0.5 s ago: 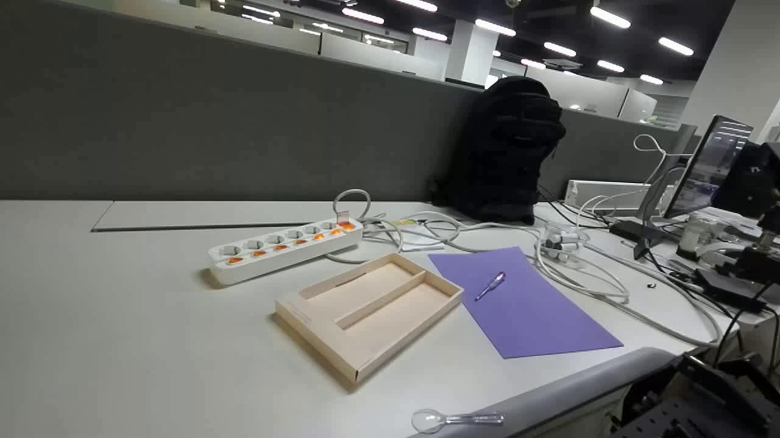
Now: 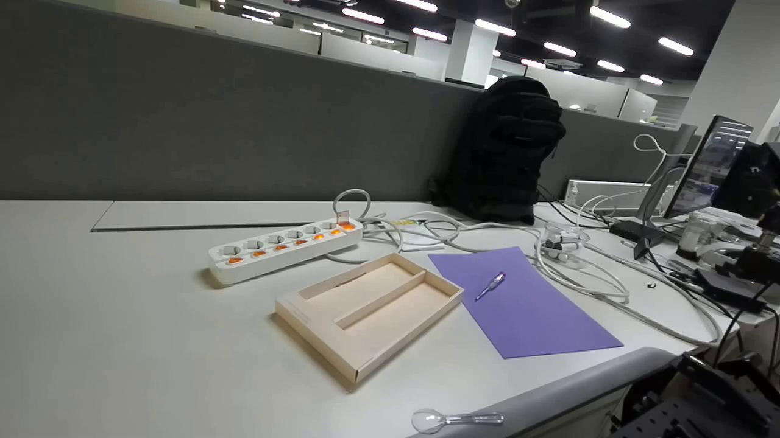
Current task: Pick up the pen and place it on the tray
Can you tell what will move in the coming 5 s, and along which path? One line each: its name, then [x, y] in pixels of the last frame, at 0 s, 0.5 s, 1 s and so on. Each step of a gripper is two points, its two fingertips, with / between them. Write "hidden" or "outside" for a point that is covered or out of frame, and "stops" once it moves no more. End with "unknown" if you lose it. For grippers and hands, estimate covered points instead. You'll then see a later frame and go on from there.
gripper: [577, 31]/[521, 28] [577, 40]/[521, 40] [556, 110]/[498, 118] [536, 165]/[481, 172] [531, 187]/[484, 186] [532, 190]/[484, 188] [527, 213]/[480, 210] [551, 239]/[505, 238] [553, 244]/[507, 241] [552, 262]/[507, 254] [544, 267]/[501, 258]

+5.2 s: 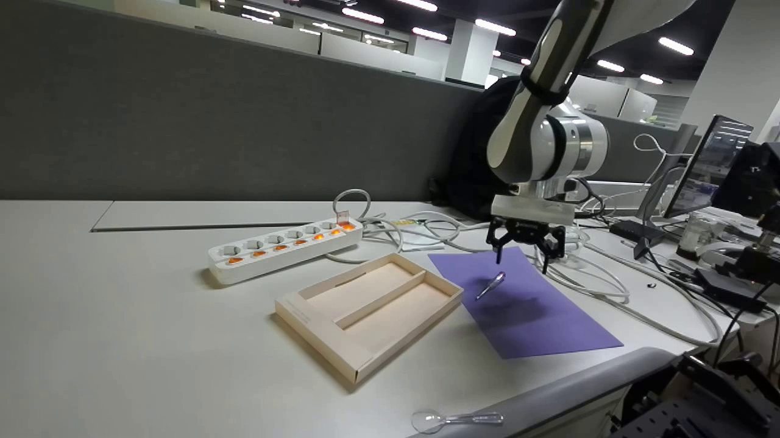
purple and clear pen: [490, 286] [490, 286] [490, 286] [489, 284] [482, 279] [464, 270] [446, 261] [437, 263] [438, 275] [436, 284] [429, 287]
gripper: [543, 271]/[501, 262] [534, 281]/[494, 270] [516, 281]/[493, 272] [504, 277]/[497, 274] [500, 268]/[494, 265] [485, 245]/[478, 242] [459, 248]/[452, 245] [438, 253]/[430, 251] [438, 263]/[430, 261] [446, 265]/[438, 264] [440, 266]/[431, 264]

